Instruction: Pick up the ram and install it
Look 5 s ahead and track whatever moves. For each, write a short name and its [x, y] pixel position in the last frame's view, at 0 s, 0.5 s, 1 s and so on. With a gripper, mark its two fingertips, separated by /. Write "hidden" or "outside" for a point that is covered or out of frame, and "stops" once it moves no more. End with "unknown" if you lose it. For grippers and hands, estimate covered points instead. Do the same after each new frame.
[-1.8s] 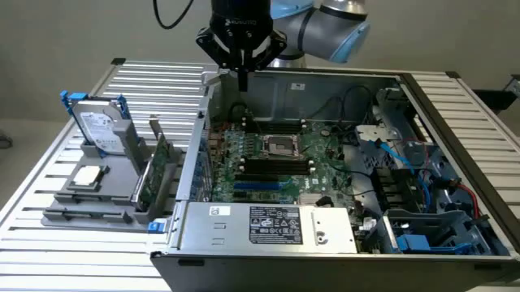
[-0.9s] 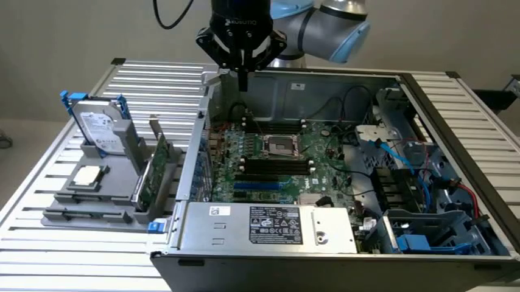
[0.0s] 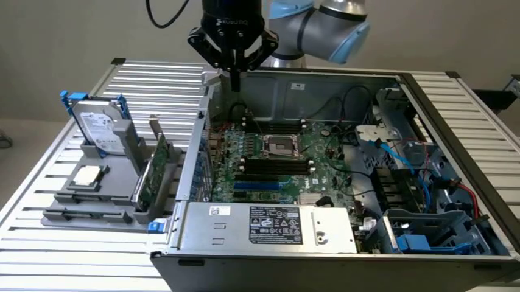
gripper: [236, 87]/[235, 87] [222, 88]/[221, 88] [208, 88]/[208, 88] [194, 90]/[194, 90] [181, 92]/[180, 92] [167, 94]/[166, 94] [152, 97]/[152, 97] [137, 101]/[137, 101] [122, 104]/[122, 104] [107, 108]/[107, 108] [97, 115]/[97, 114]

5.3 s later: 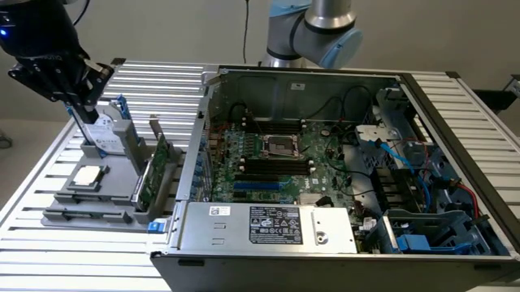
gripper: [92, 120]/[92, 120] [85, 129]/[84, 129] [76, 138]/[75, 137] [73, 138]/[73, 138] [73, 138]/[73, 138] [73, 138]/[73, 138] [72, 138]/[72, 138] [72, 139]/[71, 139] [72, 140]/[71, 140] stops

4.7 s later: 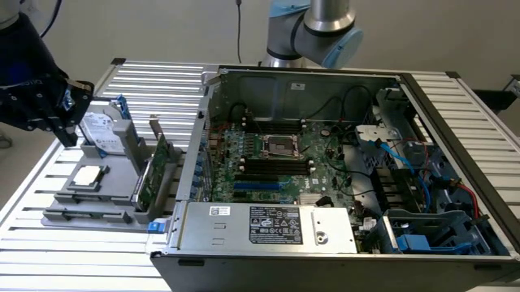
gripper: [72, 142]/[72, 142] [73, 144]/[72, 144] [73, 145]/[73, 145] [73, 147]/[73, 147] [73, 148]/[73, 148] [74, 149]/[73, 150] [74, 151]/[73, 151] [74, 152]/[74, 153] stops

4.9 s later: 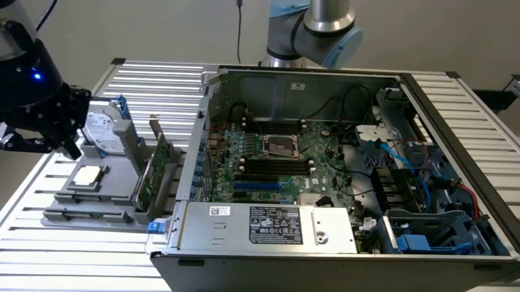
gripper: [74, 156]/[73, 156] [74, 157]/[73, 157] [73, 158]/[73, 159] [72, 160]/[72, 160] [72, 159]/[68, 165] [71, 158]/[61, 172] [68, 165]/[58, 178] [65, 173]/[55, 187] [66, 179]/[57, 193] [68, 185]/[58, 199] [69, 190]/[60, 204]

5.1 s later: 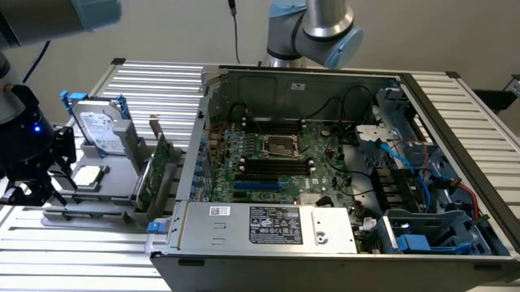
gripper: [70, 191]/[60, 205] [71, 195]/[62, 210] [74, 198]/[66, 213] [77, 201]/[69, 216] [81, 204]/[73, 219] [84, 206]/[77, 220] [88, 207]/[81, 221] [91, 206]/[85, 220] [93, 206]/[87, 220] stops

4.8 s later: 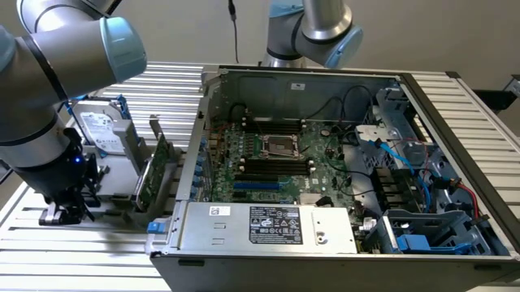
RAM stick: [87, 216] [87, 216] [87, 216] [87, 216] [87, 216] [87, 215] [83, 210] [78, 204] [74, 196] [75, 189] [80, 180]
gripper: [93, 208]/[88, 222] [93, 210]/[88, 223] [93, 212]/[89, 223] [92, 215]/[90, 221] [92, 217]/[91, 219] [92, 217]/[91, 218] [87, 211]/[86, 213] [82, 204]/[81, 206] [78, 197]/[78, 199] [80, 189]/[79, 191] [85, 181]/[84, 183]

